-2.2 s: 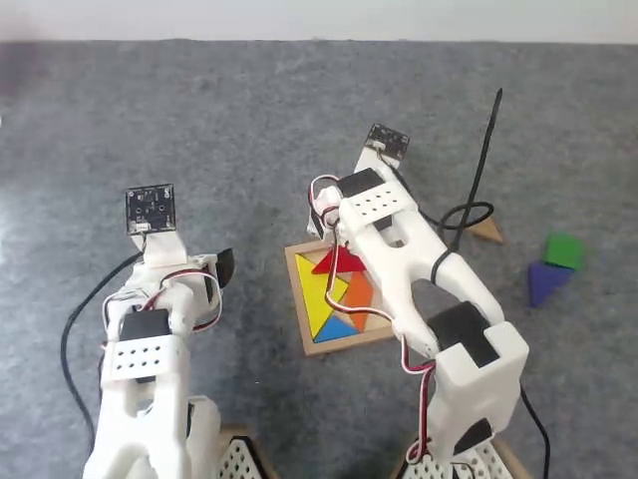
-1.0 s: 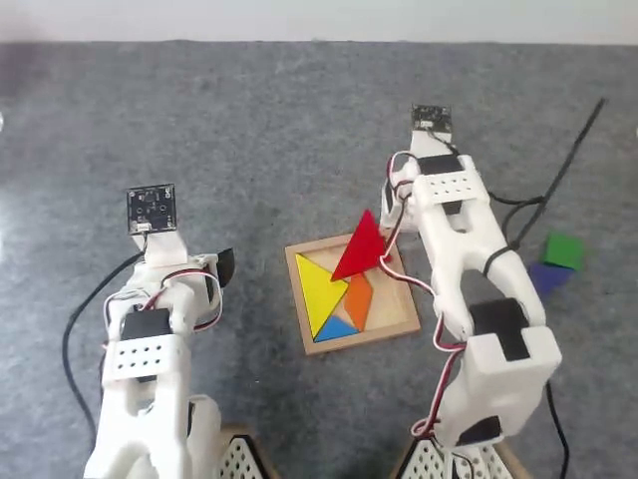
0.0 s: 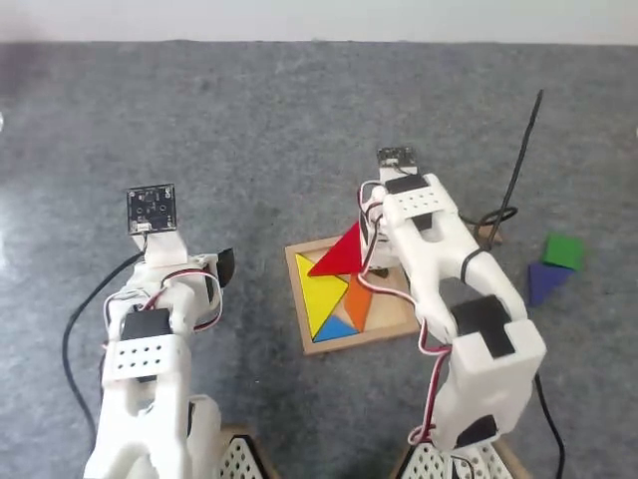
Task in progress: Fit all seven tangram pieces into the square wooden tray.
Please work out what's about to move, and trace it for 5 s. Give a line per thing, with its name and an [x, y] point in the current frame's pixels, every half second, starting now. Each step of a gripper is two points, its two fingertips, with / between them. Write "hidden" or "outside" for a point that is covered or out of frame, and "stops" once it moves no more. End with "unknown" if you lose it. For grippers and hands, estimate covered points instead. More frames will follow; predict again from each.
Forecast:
red large triangle: [345, 256] [345, 255] [336, 258] [323, 262] [323, 266] [326, 275] [327, 277] stops
orange parallelogram: [358, 301] [354, 302] [347, 305] [336, 308] stops
square wooden tray: [351, 289] [348, 289] [341, 292] [330, 295] stops
yellow large triangle: [319, 292] [315, 292] [308, 296] [297, 300] stops
light blue small triangle: [335, 329] [330, 330] [323, 333] [313, 337] stops
right gripper: [379, 273]/[389, 272] [379, 269]/[389, 268] [368, 272]/[378, 270] [354, 271]/[364, 269] [349, 260]/[359, 258] [350, 248]/[360, 246] [336, 255]/[346, 252] [318, 267]/[328, 264] [308, 272]/[317, 268] [326, 255]/[335, 251] [322, 257]/[331, 254]

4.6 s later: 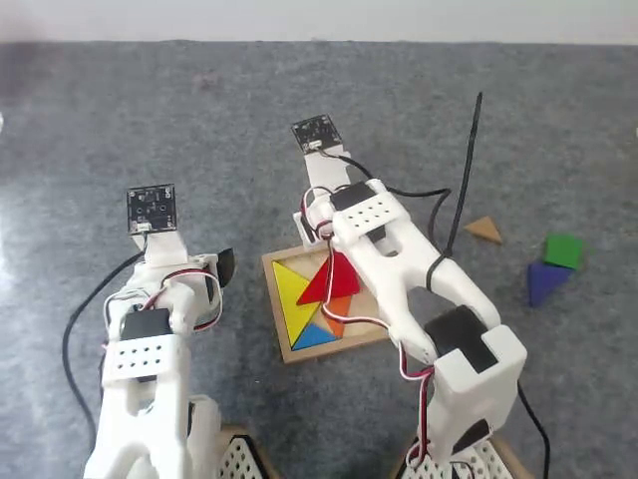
red large triangle: [330, 281] [326, 281] [328, 279] [329, 276] [325, 272] [321, 266] stops
right gripper: [330, 250]/[339, 247] [320, 258]/[329, 255] [336, 253]/[345, 250] [346, 251]/[356, 249] [336, 264]/[345, 261] [327, 270]/[336, 267] [319, 271]/[327, 268] [315, 282]/[324, 278] [323, 302]/[332, 298] [332, 319]/[341, 315] [343, 318]/[352, 314]

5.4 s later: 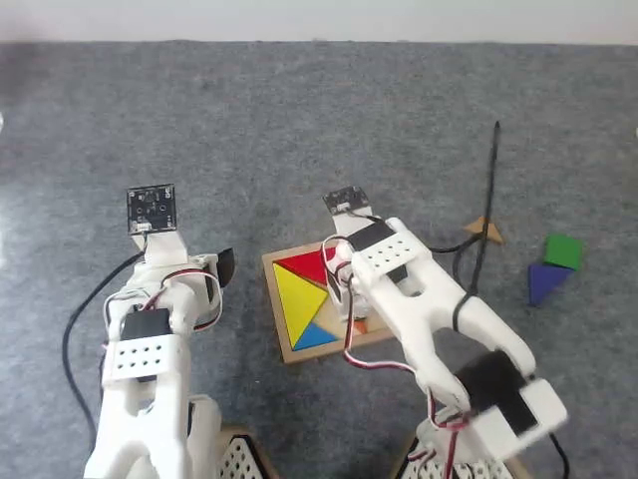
red large triangle: [319, 263] [319, 263] [319, 263] [321, 260] [332, 247] [340, 244] stops
orange parallelogram: [356, 306] [353, 308] [351, 310] [356, 308] [374, 292] [383, 289] [385, 289] [383, 291] [382, 294] [385, 297] [388, 287]
square wooden tray: [329, 295] [329, 295] [329, 295] [331, 292] [342, 278] [351, 274] stops
yellow large triangle: [296, 300] [296, 300] [296, 300] [298, 297] [309, 283] [319, 280] stops
light blue small triangle: [313, 337] [313, 337] [313, 337] [315, 334] [326, 319] [336, 316] stops
right gripper: [354, 314]/[363, 311] [344, 305]/[353, 302] [336, 299]/[345, 295] [337, 295]/[346, 291] [351, 278]/[360, 274] [362, 275]/[371, 272] [366, 279]/[379, 275] [361, 286]/[384, 278] [357, 290]/[390, 280] [361, 294]/[396, 283] [369, 280]/[402, 274]

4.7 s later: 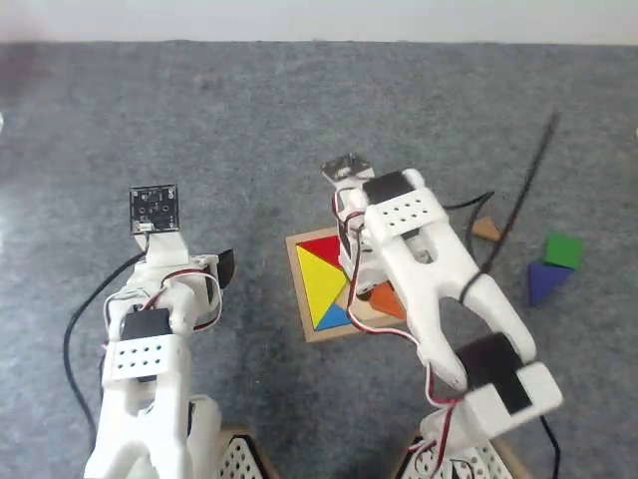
orange parallelogram: [387, 298] [387, 283] [375, 279] [374, 273] [378, 271] [379, 268] [379, 267] [379, 262] stops
right gripper: [364, 296]/[398, 285] [370, 273]/[401, 271] [364, 266]/[389, 276] [364, 259]/[388, 272] [365, 253]/[392, 265] [361, 244]/[393, 253] [358, 242]/[391, 249] [360, 236]/[391, 242] [358, 236]/[390, 242] [356, 237]/[387, 242] [359, 224]/[388, 230]

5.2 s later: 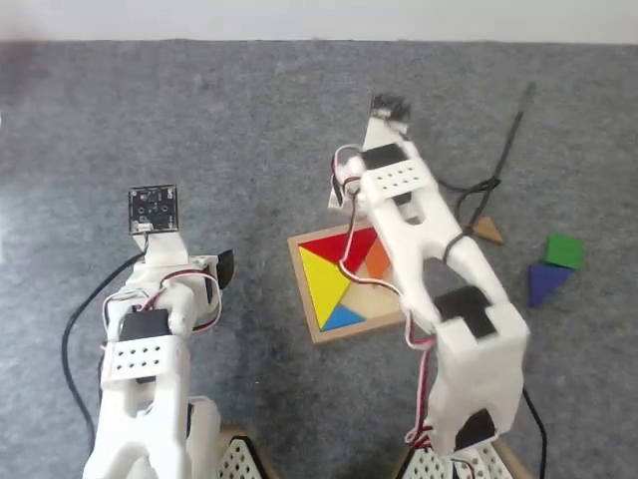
right gripper: [361, 220]/[389, 226] [469, 235]/[492, 238] [487, 249]/[511, 249] [506, 264]/[529, 260] [506, 276]/[529, 268] [427, 271]/[451, 263] [369, 288]/[392, 276] [368, 290]/[390, 277] [372, 283]/[393, 271] [369, 278]/[390, 266] [372, 284]/[393, 272]

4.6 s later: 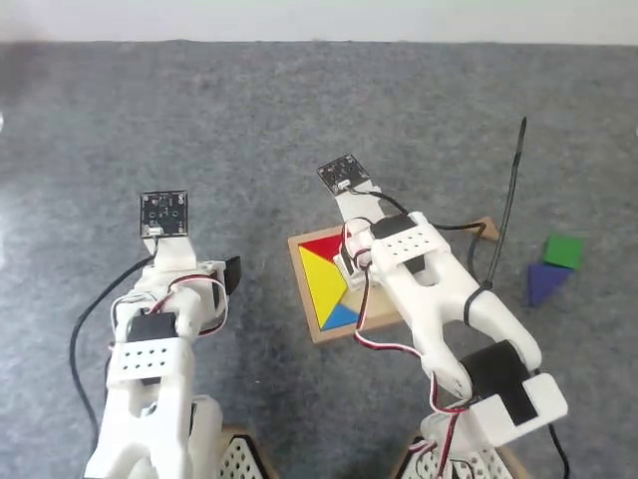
right gripper: [369, 277]/[390, 265] [373, 285]/[394, 274] [375, 287]/[396, 277] [378, 283]/[399, 273] [383, 278]/[404, 269] [367, 285]/[389, 275] [360, 267]/[382, 257] [384, 261]/[405, 251] [414, 258]/[435, 250] [467, 268]/[485, 257] [504, 285]/[519, 271]

